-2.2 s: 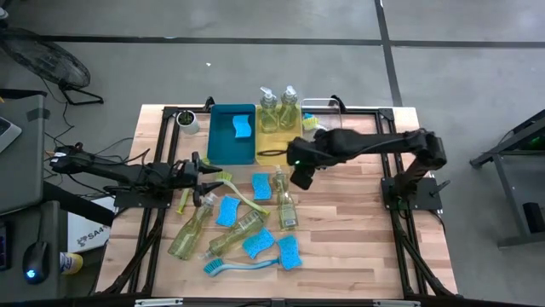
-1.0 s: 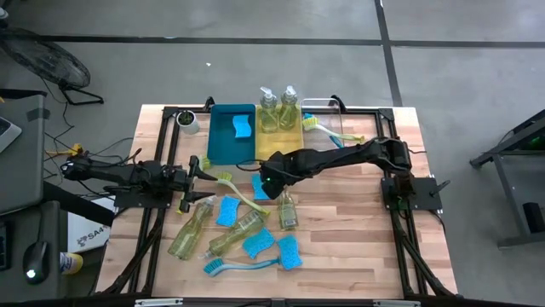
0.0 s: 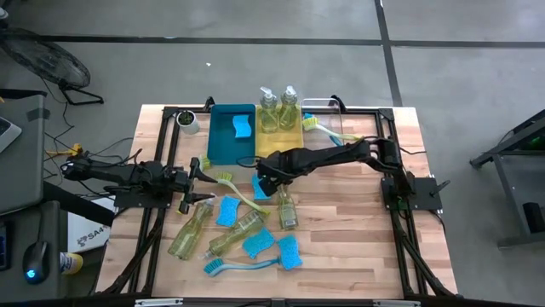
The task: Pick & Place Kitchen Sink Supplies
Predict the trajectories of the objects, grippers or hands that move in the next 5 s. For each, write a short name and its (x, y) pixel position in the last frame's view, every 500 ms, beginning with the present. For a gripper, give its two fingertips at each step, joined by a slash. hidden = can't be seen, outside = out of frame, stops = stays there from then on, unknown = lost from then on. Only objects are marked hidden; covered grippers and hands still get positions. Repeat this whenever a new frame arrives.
robot's right gripper: (272, 185)/(289, 174) (271, 187)/(287, 176) (274, 185)/(286, 176) (277, 187)/(286, 180) (281, 188)/(294, 180) (283, 192)/(298, 184) (289, 179)/(304, 172) (282, 196)/(299, 190) stops

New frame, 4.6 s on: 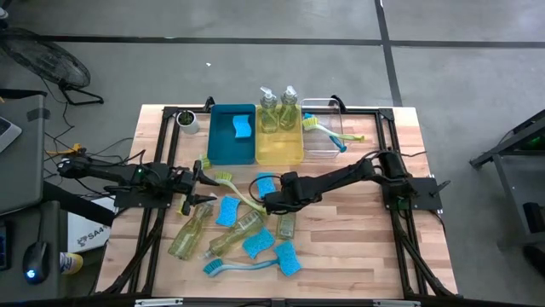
clear yellow-green soap bottle: (288, 211) (290, 211) (288, 203) (287, 196) (285, 188) (275, 158) (274, 137) (285, 130) (287, 126) (287, 123) (287, 120)
robot's left gripper: (219, 186)/(216, 198) (219, 186)/(217, 198) (219, 186)/(217, 198) (219, 186)/(217, 198) (219, 186)/(217, 198) (219, 176)/(218, 189) (218, 171)/(219, 183) stops
robot's right gripper: (282, 198)/(299, 194) (281, 196)/(296, 190) (284, 192)/(295, 185) (284, 188)/(292, 182) (268, 177)/(275, 169) (255, 150)/(261, 141) (250, 125)/(256, 116) (270, 119)/(278, 111) (278, 115)/(286, 108) (277, 111)/(284, 104) (278, 110)/(284, 103)

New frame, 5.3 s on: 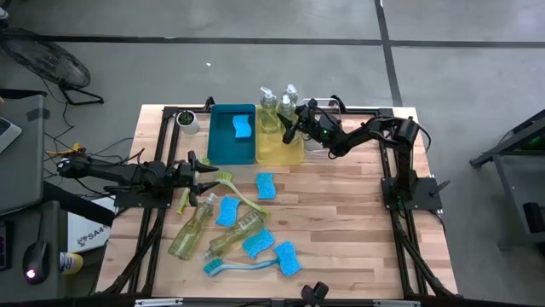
robot's right gripper: (278, 112)/(284, 104) (277, 114)/(286, 104) (278, 113)/(287, 102) (279, 115)/(289, 103) (281, 115)/(291, 103) (280, 118)/(291, 102) (285, 115)/(299, 98) (297, 124)/(311, 106) (295, 147)/(305, 126) (295, 185)/(300, 162) (279, 202)/(279, 180)

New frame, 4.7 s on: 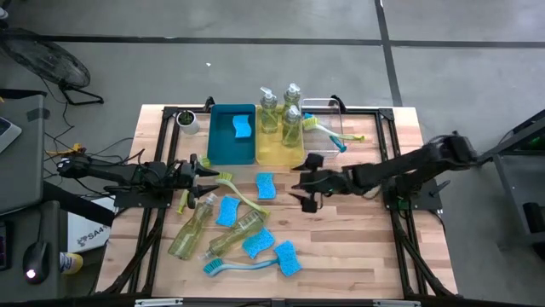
blue sponge: (266, 186) (266, 186) (266, 186) (266, 186) (266, 186) (266, 186) (266, 186) (267, 185) (263, 180) (256, 174) (250, 168)
robot's left gripper: (219, 174)/(219, 186) (219, 174)/(219, 186) (219, 174)/(219, 185) (219, 173)/(219, 185) (219, 173)/(219, 185) (219, 174)/(219, 185) (219, 174)/(219, 185) (219, 174)/(219, 185) (218, 172)/(219, 183) (217, 163)/(218, 171) (217, 157)/(218, 165)
robot's right gripper: (289, 193)/(292, 170) (277, 203)/(276, 183) (273, 201)/(272, 181) (272, 202)/(270, 185) (272, 200)/(269, 183) (269, 203)/(266, 187) (272, 198)/(271, 188) (272, 194)/(272, 192) (272, 193)/(272, 193) (264, 188)/(264, 188) (251, 179)/(251, 179)

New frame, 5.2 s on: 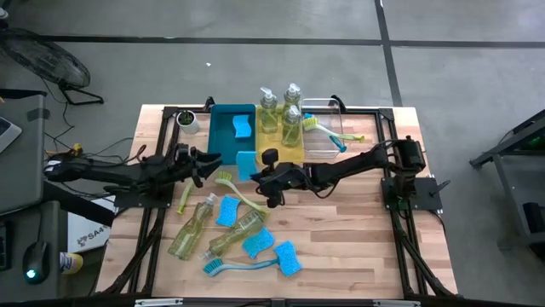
blue sponge: (247, 165) (250, 163) (253, 159) (251, 160) (248, 163) (248, 163) (247, 155) (238, 140) (229, 127) (236, 127) (239, 127)
robot's left gripper: (221, 154)/(222, 161) (237, 154)/(239, 161) (244, 153)/(247, 160) (243, 149)/(247, 156) (244, 152)/(247, 158) (245, 154)/(246, 155) (243, 149)/(243, 149) (227, 132)/(227, 132) (223, 120)/(223, 120) (236, 119)/(236, 119) (236, 119)/(239, 119)
robot's right gripper: (251, 177)/(251, 177) (250, 174)/(250, 173) (255, 171)/(255, 171) (256, 170)/(256, 170) (251, 175)/(251, 175) (251, 175)/(251, 174) (255, 178)/(256, 165) (262, 178)/(265, 163) stops

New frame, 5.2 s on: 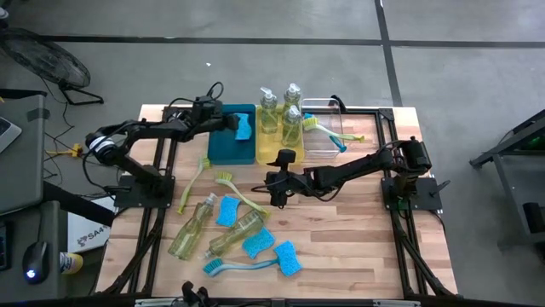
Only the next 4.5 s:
robot's left gripper: (236, 118)/(240, 119) (234, 111)/(240, 112) (235, 110)/(240, 112) (241, 123)/(246, 128) (230, 140)/(233, 146) (230, 162)/(232, 170) (225, 170)/(227, 179) stops
robot's right gripper: (265, 180)/(268, 164) (266, 180)/(269, 165) (266, 180)/(269, 165) (267, 185)/(270, 169) (278, 197)/(279, 181) (294, 239)/(289, 223) (291, 253)/(285, 238) (292, 251)/(285, 236) (290, 250)/(284, 237) (289, 251)/(286, 244)

